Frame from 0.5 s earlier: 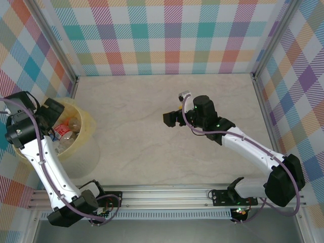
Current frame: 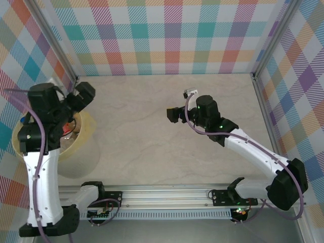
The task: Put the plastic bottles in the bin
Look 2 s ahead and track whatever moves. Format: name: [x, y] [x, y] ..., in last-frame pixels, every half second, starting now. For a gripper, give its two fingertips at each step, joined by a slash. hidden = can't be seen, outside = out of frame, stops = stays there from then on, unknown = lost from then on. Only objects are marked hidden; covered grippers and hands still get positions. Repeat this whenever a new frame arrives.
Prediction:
robot's left gripper: [74, 102]/[90, 88] [112, 98]/[132, 94] [104, 112]/[123, 110] [101, 120]/[119, 118] [103, 122]/[120, 121]
robot's right gripper: [168, 109]/[185, 103] [193, 101]/[212, 99] [217, 113]/[235, 115] [213, 115]/[230, 115] [212, 118]/[228, 117]

